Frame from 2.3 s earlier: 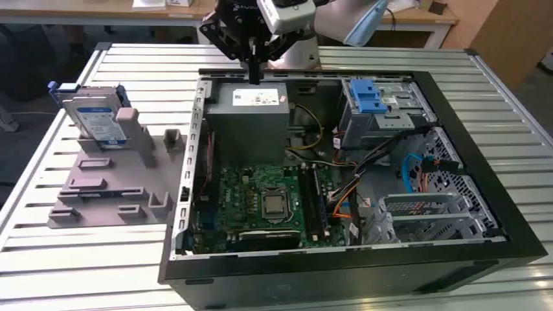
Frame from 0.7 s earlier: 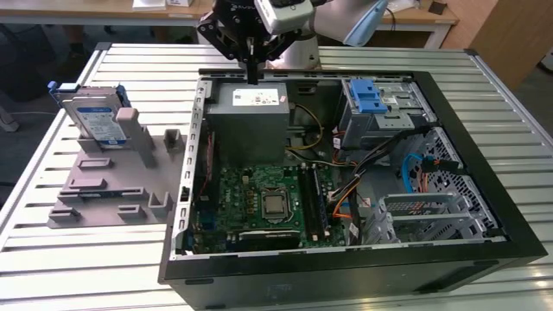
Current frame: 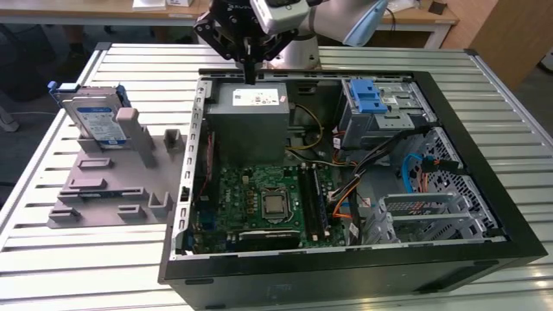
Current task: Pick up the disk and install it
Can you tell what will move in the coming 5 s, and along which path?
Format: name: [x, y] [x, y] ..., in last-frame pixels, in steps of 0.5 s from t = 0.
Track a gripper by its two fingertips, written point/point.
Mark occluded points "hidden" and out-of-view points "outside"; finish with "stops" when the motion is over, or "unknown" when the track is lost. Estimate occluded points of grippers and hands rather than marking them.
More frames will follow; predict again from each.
gripper: [253, 83]/[253, 83] [251, 83]/[250, 83] [249, 83]/[249, 83] [248, 83]/[247, 83] [246, 83]/[246, 83] [245, 83]/[244, 83] [244, 83]/[243, 83] [242, 83]/[241, 83] [240, 83]/[240, 83] stops

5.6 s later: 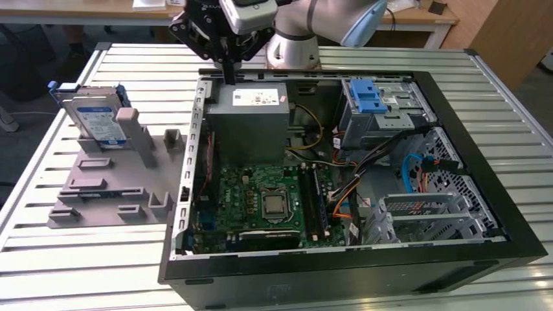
gripper: [233, 83]/[233, 83] [231, 83]/[231, 83] [229, 83]/[229, 83] [227, 83]/[227, 83] [225, 83]/[225, 83] [224, 83]/[223, 83] [222, 83]/[221, 83] [219, 83]/[219, 83] [217, 83]/[216, 83] [215, 83]/[214, 83] [212, 83]/[212, 83]

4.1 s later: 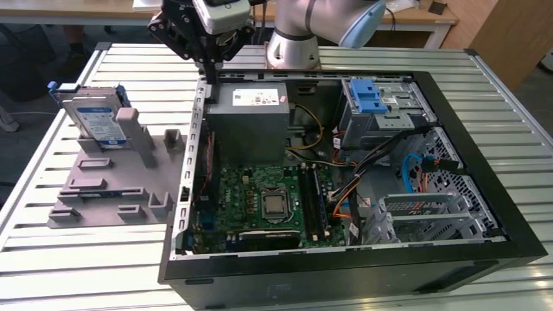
gripper: [216, 83]/[216, 83] [214, 83]/[214, 83] [212, 83]/[212, 83] [210, 83]/[209, 83] [208, 83]/[207, 83] [206, 83]/[205, 83] [203, 83]/[203, 83] [201, 83]/[201, 83] [199, 83]/[199, 83] stops

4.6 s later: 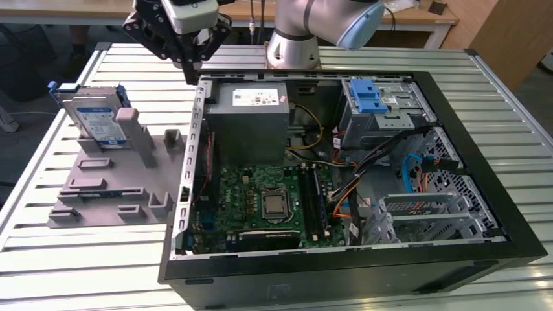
gripper: [197, 83]/[196, 83] [194, 83]/[194, 83] [192, 83]/[192, 83] [190, 83]/[190, 83] [188, 83]/[187, 83] [186, 83]/[185, 83] [184, 83]/[183, 83] [181, 83]/[181, 83] [179, 83]/[179, 83] [177, 83]/[177, 83] [175, 83]/[174, 83]

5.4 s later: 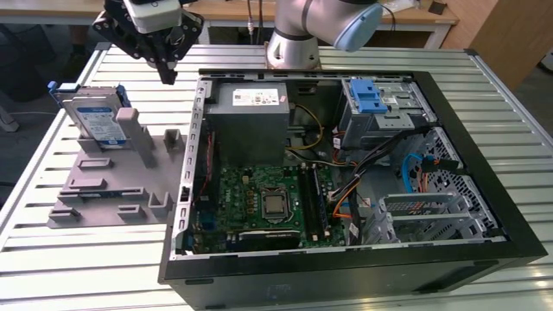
gripper: [173, 83]/[173, 83] [171, 83]/[170, 83] [168, 83]/[168, 83] [166, 83]/[166, 83] [164, 83]/[164, 83] [162, 83]/[161, 83] [160, 83]/[159, 83] [158, 83]/[157, 83] [156, 83]/[155, 83] stops

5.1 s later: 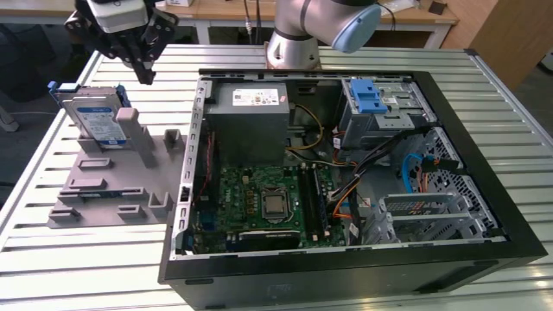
gripper: [151, 83]/[151, 83] [149, 83]/[149, 83] [147, 83]/[147, 83] [145, 83]/[145, 83] [143, 83]/[143, 83] [141, 83]/[141, 83] [138, 83]/[137, 83] [133, 82]/[133, 82] stops

